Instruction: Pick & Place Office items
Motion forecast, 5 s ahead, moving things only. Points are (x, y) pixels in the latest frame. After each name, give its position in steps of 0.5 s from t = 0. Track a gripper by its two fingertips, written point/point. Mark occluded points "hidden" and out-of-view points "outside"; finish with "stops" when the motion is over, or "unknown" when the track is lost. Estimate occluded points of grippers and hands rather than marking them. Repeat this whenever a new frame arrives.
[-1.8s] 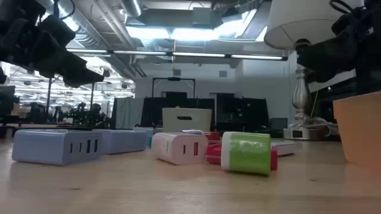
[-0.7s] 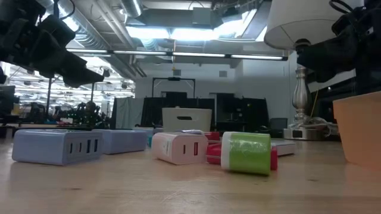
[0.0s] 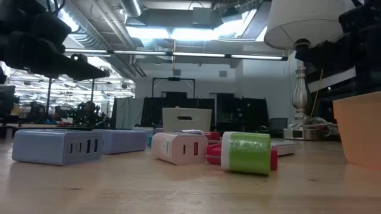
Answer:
robot's left gripper: (105, 77)/(88, 73) (112, 42)/(98, 24) outside outside outside (102, 10)/outside (104, 8)/outside (118, 11)/outside (143, 27)/(146, 21) (156, 60)/(156, 56) (160, 39)/(164, 31)
robot's right gripper: (304, 53)/(297, 56) outside/(312, 10) outside/(309, 6) (311, 6)/(305, 23) (311, 7)/(304, 24) (311, 7)/(304, 24) (310, 8)/(304, 25) outside/(297, 13) (259, 2)/(263, 15) outside/(247, 2) (213, 13)/(218, 24)

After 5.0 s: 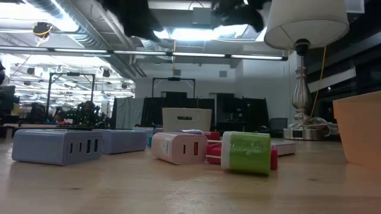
red charger: hidden hidden hidden hidden hidden hidden hidden (230, 125) (206, 84) (190, 78) hidden
robot's left gripper: (160, 39)/(164, 31) (142, 13)/(145, 8) (137, 26)/(139, 22) (136, 26)/(140, 21) (136, 26)/(140, 21) (136, 26)/(139, 21) (136, 26)/(138, 22) (135, 26)/(139, 22) (135, 28)/(140, 25) (133, 31)/(140, 30) (133, 32)/(140, 30)
robot's right gripper: (213, 13)/(218, 24) (228, 71)/(233, 78) (248, 101)/(243, 101) (255, 132)/(248, 133) (231, 108)/(227, 111) (235, 120)/(231, 123) (236, 150)/(232, 148) (231, 148)/(231, 148) (189, 58)/(191, 68) (186, 81)/(191, 85) (178, 98)/(185, 103)

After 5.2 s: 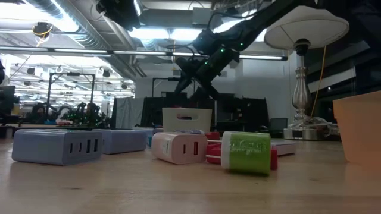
dark blue charger: hidden hidden hidden hidden hidden hidden hidden hidden (185, 77) (192, 91) hidden
robot's left gripper: (133, 32)/(140, 30) (119, 38)/(126, 38) (114, 21)/(121, 8) (113, 47)/(118, 34) (113, 49)/(115, 34) (112, 51)/(113, 37) (108, 58)/(109, 44) (108, 58)/(109, 45) (111, 53)/(113, 40) stops
robot's right gripper: (174, 94)/(187, 103) (168, 58)/(176, 70) (166, 49)/(177, 62) (186, 103)/(204, 111) (191, 124)/(211, 129) (184, 133)/(203, 138) (187, 147)/(206, 150) (190, 144)/(202, 147) (165, 67)/(173, 75) (186, 92)/(194, 97) (186, 93)/(199, 100)

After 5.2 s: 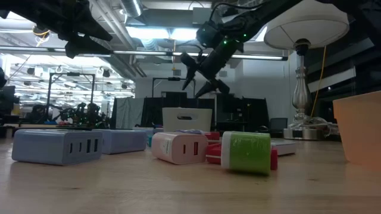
flat pale lavender charger: (279, 148) (279, 148) (279, 148) (279, 148) (279, 148) (279, 148) (279, 148) (279, 148) (280, 148) (281, 148) (274, 141)
robot's left gripper: (111, 54)/(114, 42) (102, 79)/(104, 70) (109, 76)/(112, 67) (110, 75)/(111, 65) (109, 75)/(111, 66) (111, 73)/(113, 63) (111, 73)/(113, 63) (106, 79)/(111, 72) (106, 80)/(111, 73) (105, 80)/(109, 74) (104, 81)/(108, 76)
robot's right gripper: (182, 88)/(193, 97) (153, 67)/(164, 81) (159, 81)/(177, 95) (153, 81)/(171, 97) (178, 70)/(205, 92) (240, 91)/(265, 98) (280, 100)/(270, 103) (264, 97)/(243, 101) (287, 120)/(261, 123) (291, 147)/(264, 148) (276, 160)/(256, 160)

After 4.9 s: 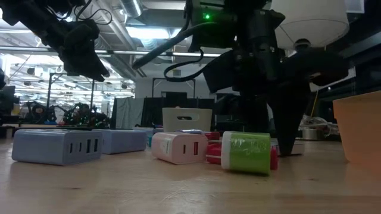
flat pale lavender charger: (283, 147) (240, 114) (198, 81) (190, 89) (182, 104) hidden hidden hidden hidden hidden hidden
robot's left gripper: (104, 81)/(108, 76) (104, 81)/(108, 75) (106, 79)/(111, 72) (106, 79)/(111, 72) (106, 80)/(111, 72) (105, 80)/(110, 73) (119, 65)/(122, 54) (109, 71)/(113, 63) (85, 39)/(87, 26) (81, 26)/(82, 13) (80, 30)/(81, 16)
robot's right gripper: (283, 160)/(260, 160) (244, 143)/(235, 142) (195, 81)/(196, 83) (183, 86)/(189, 89) (172, 100)/(179, 104) (164, 92)/(176, 103) (130, 64)/(143, 83) (131, 92)/(153, 104) (141, 106)/(163, 115) (141, 137)/(165, 145) (150, 149)/(165, 154)

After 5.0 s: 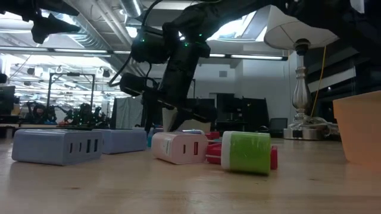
teal charger: (156, 140) (144, 122) (141, 94) (166, 92) (189, 101) hidden hidden hidden hidden hidden hidden
robot's left gripper: (80, 30)/(81, 16) (80, 30)/(81, 16) (80, 30)/(81, 16) (80, 30)/(81, 17) (80, 31)/(81, 18) (91, 33)/(94, 21) (107, 31)/(109, 19) (108, 26)/(108, 12) (107, 25)/(106, 10) (107, 23)/(105, 6) (106, 23)/(104, 5)
robot's right gripper: (150, 149)/(165, 154) (142, 136)/(157, 141) (129, 76)/(140, 84) (168, 93)/(177, 97) (181, 98)/(197, 104) (158, 81)/(169, 92) (177, 79)/(192, 89) (149, 34)/(180, 52) outside outside outside

